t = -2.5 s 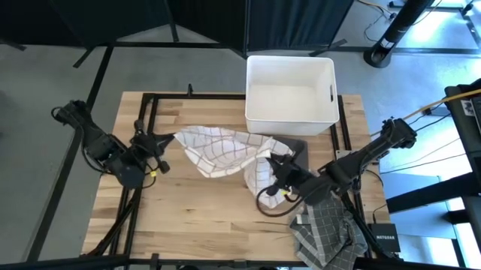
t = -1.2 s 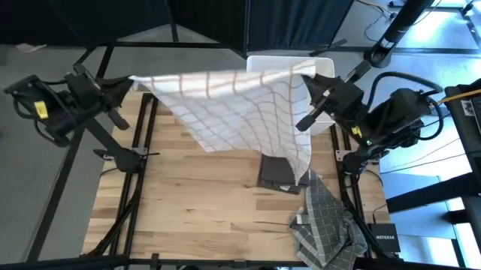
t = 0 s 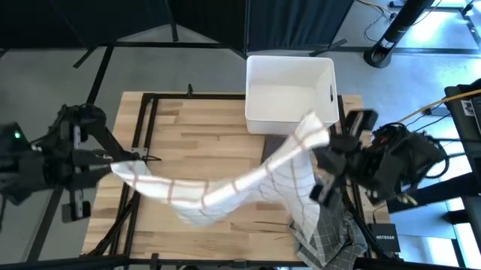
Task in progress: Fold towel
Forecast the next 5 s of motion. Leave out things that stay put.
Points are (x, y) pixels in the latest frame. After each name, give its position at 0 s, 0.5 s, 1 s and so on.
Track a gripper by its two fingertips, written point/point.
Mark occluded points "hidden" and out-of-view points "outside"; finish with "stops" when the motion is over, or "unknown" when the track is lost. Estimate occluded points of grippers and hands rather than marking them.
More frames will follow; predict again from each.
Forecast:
white checked towel: (247, 184) (218, 174) (203, 145) (201, 140) (208, 171) (217, 186) (219, 178) (213, 165) (217, 167) (214, 166) (201, 144)
robot's left gripper: (118, 161)/(118, 161) (115, 105)/(115, 105) (125, 81)/(125, 81) (131, 82)/(131, 83) (151, 156)/(151, 156) (137, 132)/(137, 133) (129, 95)/(130, 96) (93, 108)/(93, 109) (92, 113)/(92, 114) (124, 85)/(124, 85) (124, 72)/(125, 73)
robot's right gripper: (306, 133)/(306, 133) (279, 93)/(279, 93) (275, 86)/(275, 86) (266, 96)/(266, 96) (253, 163)/(254, 163) (270, 164)/(270, 163) (267, 125)/(268, 124) (267, 126)/(267, 126) (285, 148)/(285, 147) (268, 106)/(268, 106) (261, 91)/(261, 91)

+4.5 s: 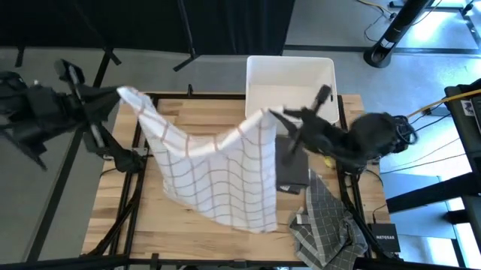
white checked towel: (214, 166) (201, 144) (201, 162) (201, 198) (206, 189) (207, 189) (206, 193) stops
robot's left gripper: (124, 85)/(124, 85) (124, 72)/(125, 73) (107, 147)/(107, 148) (67, 170)/(67, 170) (135, 132)/(135, 133) (138, 97)/(138, 97) (160, 141)/(160, 141) (162, 167)/(162, 167) (167, 179)/(167, 179) (169, 169)/(171, 173) (192, 174)/(193, 182)
robot's right gripper: (268, 106)/(268, 106) (261, 91)/(261, 91) (280, 163)/(280, 162) (281, 156)/(281, 155) (259, 115)/(259, 115) (247, 113)/(247, 112) (237, 132)/(237, 132) (239, 150)/(239, 150) (231, 156)/(231, 156) (231, 161)/(233, 154) (245, 189)/(246, 177)

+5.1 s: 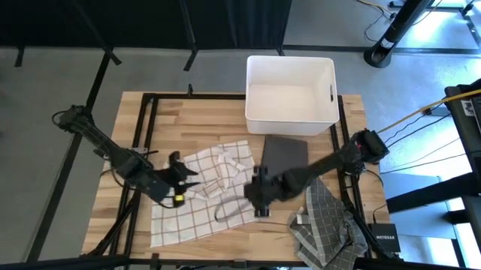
white checked towel: (208, 195) (208, 195) (210, 204) (213, 207) (213, 207) (213, 208) (213, 208) (213, 207) (214, 203) (213, 191) (211, 185)
robot's left gripper: (199, 175)/(200, 182) (204, 170)/(206, 177) (205, 171)/(206, 178) (186, 175)/(188, 181) (180, 175)/(182, 181) (184, 177)/(185, 184) (183, 178)/(185, 185) (180, 178)/(181, 181) (182, 165)/(183, 165) (169, 119)/(169, 119) (148, 95)/(148, 95)
robot's right gripper: (248, 198)/(248, 186) (246, 200)/(247, 189) (254, 221)/(255, 211) (246, 198)/(246, 187) (243, 184)/(244, 173) (245, 180)/(246, 170) (242, 180)/(243, 174) (243, 179)/(243, 178) (250, 162)/(250, 161) (267, 133)/(268, 132) (264, 123)/(264, 123)

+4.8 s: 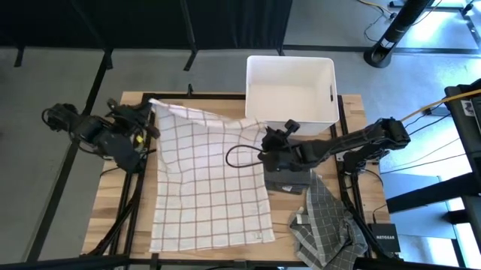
white checked towel: (211, 180) (212, 193) (212, 204) stops
robot's left gripper: (153, 99)/(153, 99) (171, 133)/(172, 133) (171, 183)/(171, 183) (175, 189)/(175, 190) (177, 188)/(177, 188) stops
robot's right gripper: (267, 127)/(267, 126) (258, 142)/(259, 142) (264, 179)/(264, 179) (272, 192)/(273, 184) (248, 165)/(251, 155) (256, 205)/(256, 195) (254, 185)/(256, 175) (259, 197)/(260, 188) (259, 212)/(259, 204) (259, 218)/(259, 209) (249, 229)/(248, 219)

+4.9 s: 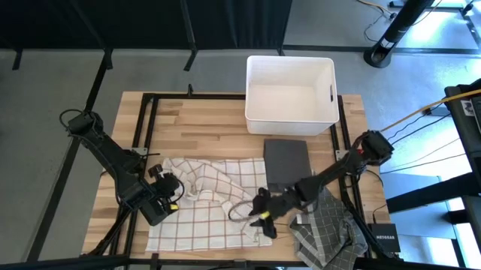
white checked towel: (209, 205) (209, 205) (209, 205) (209, 205) (211, 205) (216, 209) stops
robot's left gripper: (179, 186)/(179, 187) (183, 190)/(183, 191) (183, 190)/(183, 191) (183, 190)/(183, 191) (183, 190)/(183, 191) (183, 191)/(183, 191) (180, 187)/(180, 187) (182, 190)/(182, 191) (181, 193)/(181, 193) (174, 214)/(174, 214) (175, 200)/(175, 200)
robot's right gripper: (250, 226)/(249, 217) (246, 236)/(245, 225) (243, 237)/(243, 226) (246, 234)/(246, 226) (246, 228)/(246, 226) (259, 225)/(259, 225) (257, 227)/(257, 227) (260, 241)/(262, 232) (250, 229)/(251, 218) (246, 214)/(246, 203) (242, 208)/(243, 198)

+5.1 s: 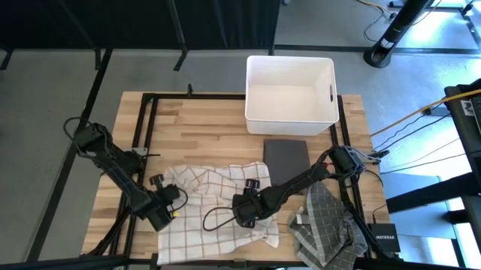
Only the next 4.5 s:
robot's left gripper: (172, 195)/(172, 195) (171, 200)/(171, 200) (171, 206)/(171, 207) stops
robot's right gripper: (241, 206)/(243, 196) (239, 211)/(240, 200) (248, 233)/(249, 222) (248, 234)/(249, 223) (249, 225)/(251, 214) (250, 228)/(252, 217) (250, 225)/(253, 214) (251, 227)/(252, 220) (253, 228)/(254, 222) (256, 221)/(256, 221)

